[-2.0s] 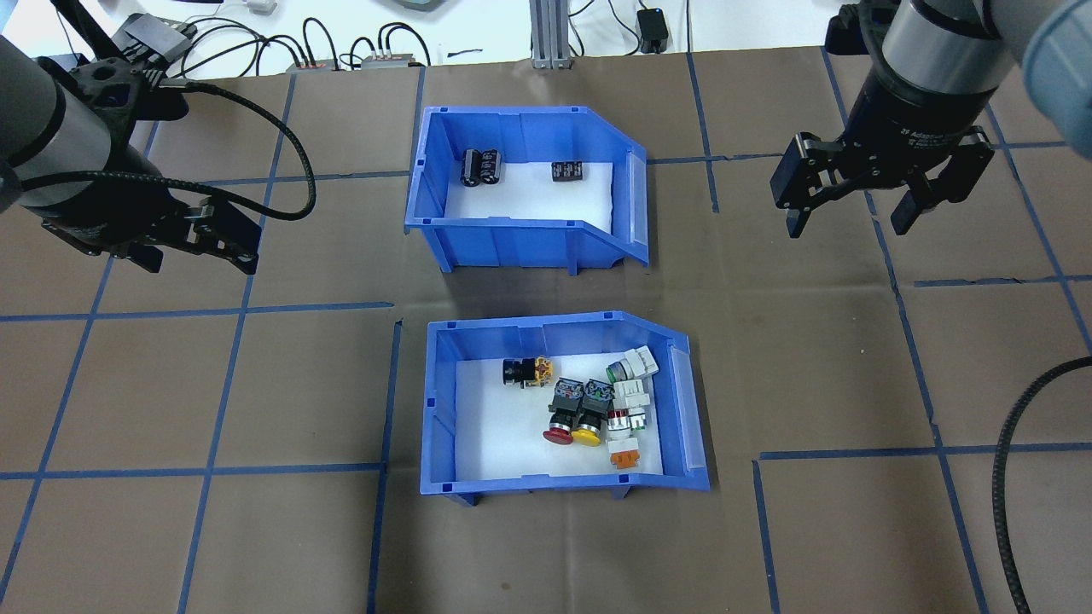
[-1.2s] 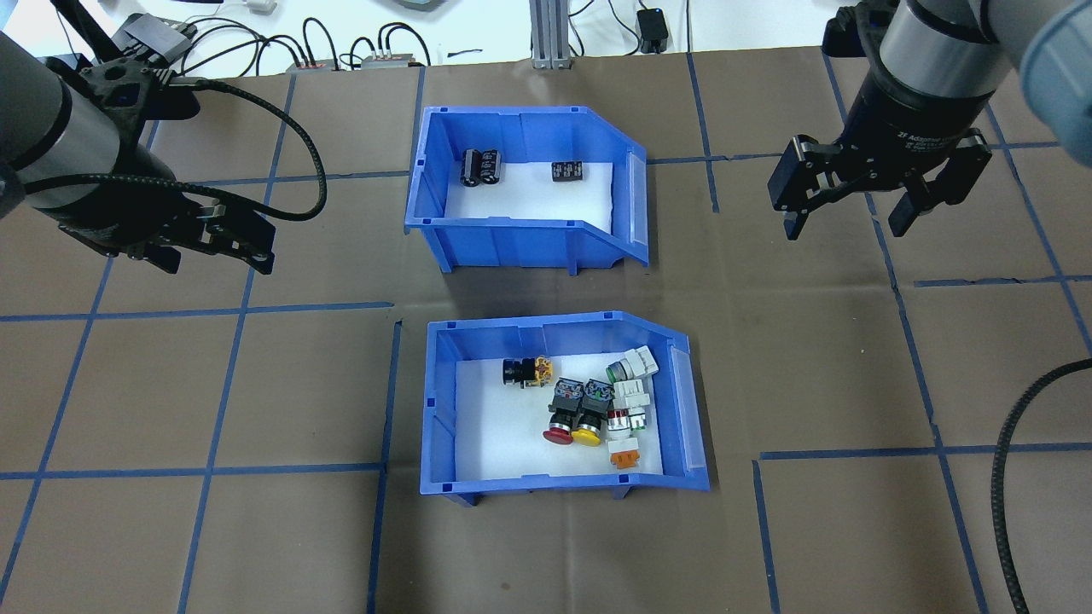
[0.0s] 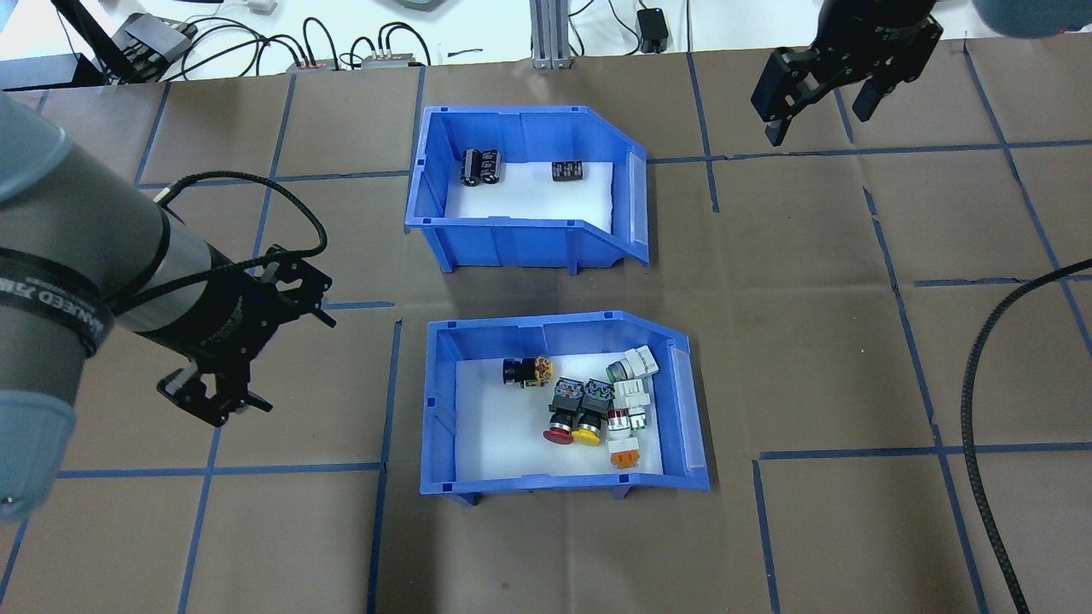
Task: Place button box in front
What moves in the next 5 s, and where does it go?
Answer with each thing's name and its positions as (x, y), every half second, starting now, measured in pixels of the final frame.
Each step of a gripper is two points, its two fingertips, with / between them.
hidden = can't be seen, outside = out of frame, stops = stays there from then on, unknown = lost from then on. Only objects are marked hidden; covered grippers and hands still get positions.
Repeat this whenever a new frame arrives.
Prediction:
robot's left gripper: (261, 398)/(323, 323) (384, 498)/(414, 409) (466, 552)/(479, 461) (496, 549)/(504, 462) (503, 541)/(511, 454) (503, 538)/(511, 452) (504, 536)/(511, 452) (506, 529)/(513, 446) (513, 514)/(518, 435) (524, 501)/(527, 446) (542, 460)/(542, 459)
robot's right gripper: (776, 139)/(859, 117) (747, 125)/(824, 97) (738, 125)/(811, 94) (737, 128)/(806, 93) (738, 129)/(806, 93) (738, 128)/(807, 93) (738, 129)/(806, 93) (682, 122)/(742, 79) (559, 157)/(605, 109) (499, 212)/(529, 160) (486, 258)/(502, 205)

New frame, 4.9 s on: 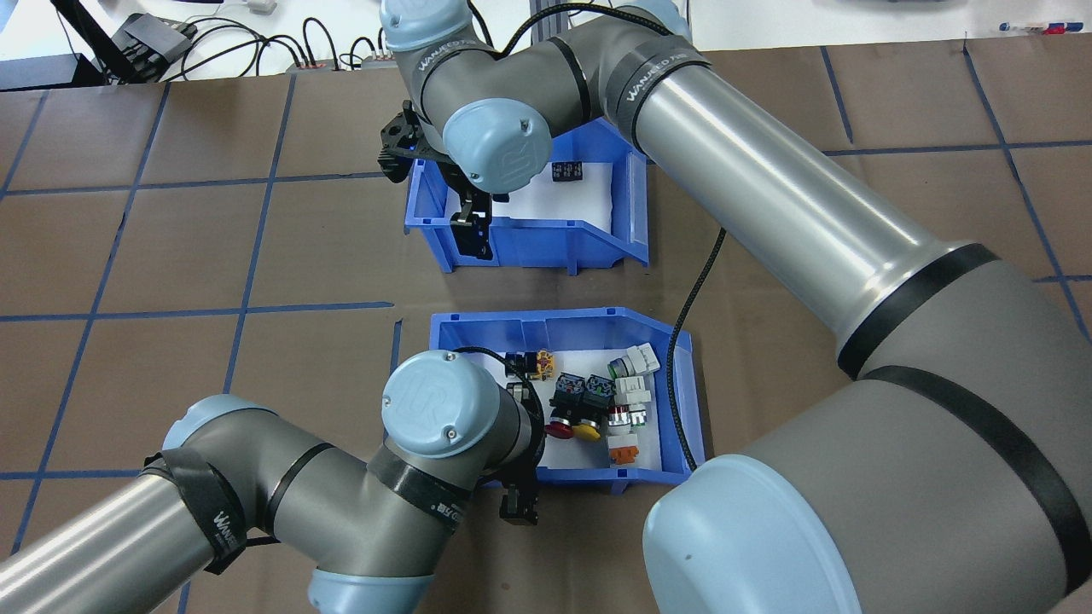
blue bin with push buttons: (563, 401) (566, 377) (514, 375) (434, 384) (359, 356) (323, 294) (368, 209) (456, 161) (529, 126) (560, 129) (555, 159)
blue bin with black capacitors: (529, 188) (529, 188) (529, 188) (546, 176) (623, 146) (747, 126) (850, 151) (894, 197) (924, 224) (928, 231) (920, 248)
robot's left gripper: (540, 463)/(541, 460) (542, 450)/(542, 450) (478, 450)/(478, 450) (378, 457)/(378, 457) (292, 430)/(292, 430) (254, 354)/(254, 354) (308, 252)/(308, 252) (428, 195)/(428, 194) (506, 169)/(506, 165) (537, 186)/(539, 134) (538, 178)/(541, 118)
robot's right gripper: (486, 254)/(502, 201) (490, 268)/(499, 215) (496, 236)/(498, 227) (515, 213)/(515, 213) (594, 169)/(594, 169) (729, 156)/(729, 156) (855, 186)/(855, 186) (914, 249)/(914, 249) (942, 275)/(942, 275) (945, 278)/(945, 278) (939, 296)/(939, 296)

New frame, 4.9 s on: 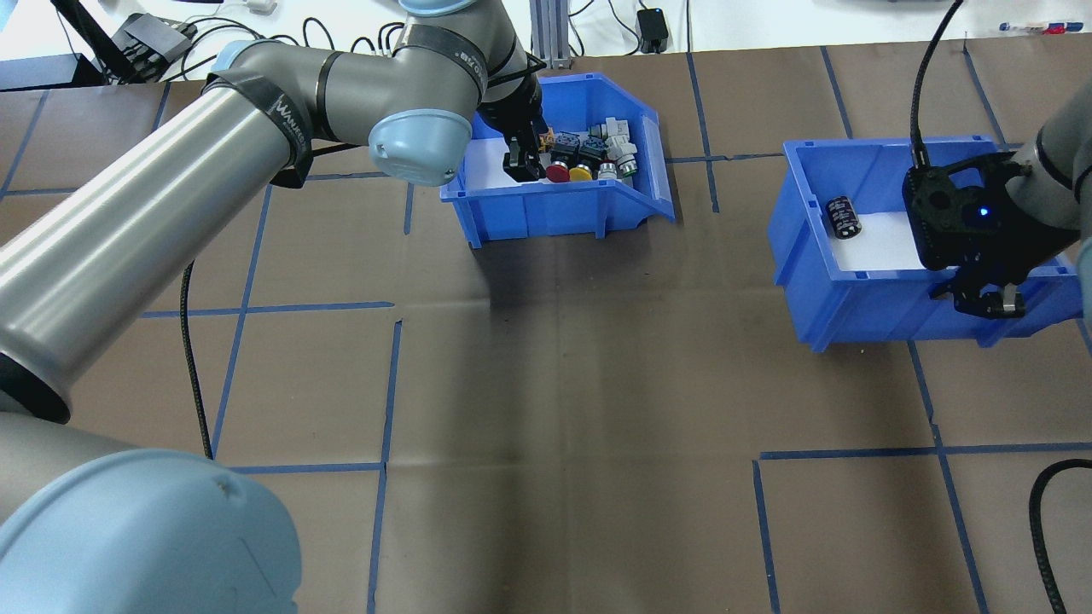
blue bin with black capacitors: (926, 242) (875, 284) (809, 320) (723, 342) (650, 348) (619, 359) (615, 374) stops
robot's left gripper: (539, 181)/(542, 121) (477, 164)/(491, 101) (326, 166)/(380, 111) (196, 196)/(296, 180) (198, 250)/(296, 254) (209, 248)/(304, 255) stops
robot's right gripper: (940, 292)/(940, 292) (911, 341)/(911, 341) (813, 378)/(813, 378) (711, 401)/(711, 401) (632, 421)/(632, 421) (601, 429)/(601, 427) (595, 474)/(596, 396) (590, 468)/(594, 389) (625, 431)/(636, 348) (726, 317)/(770, 249) (779, 217)/(862, 195)

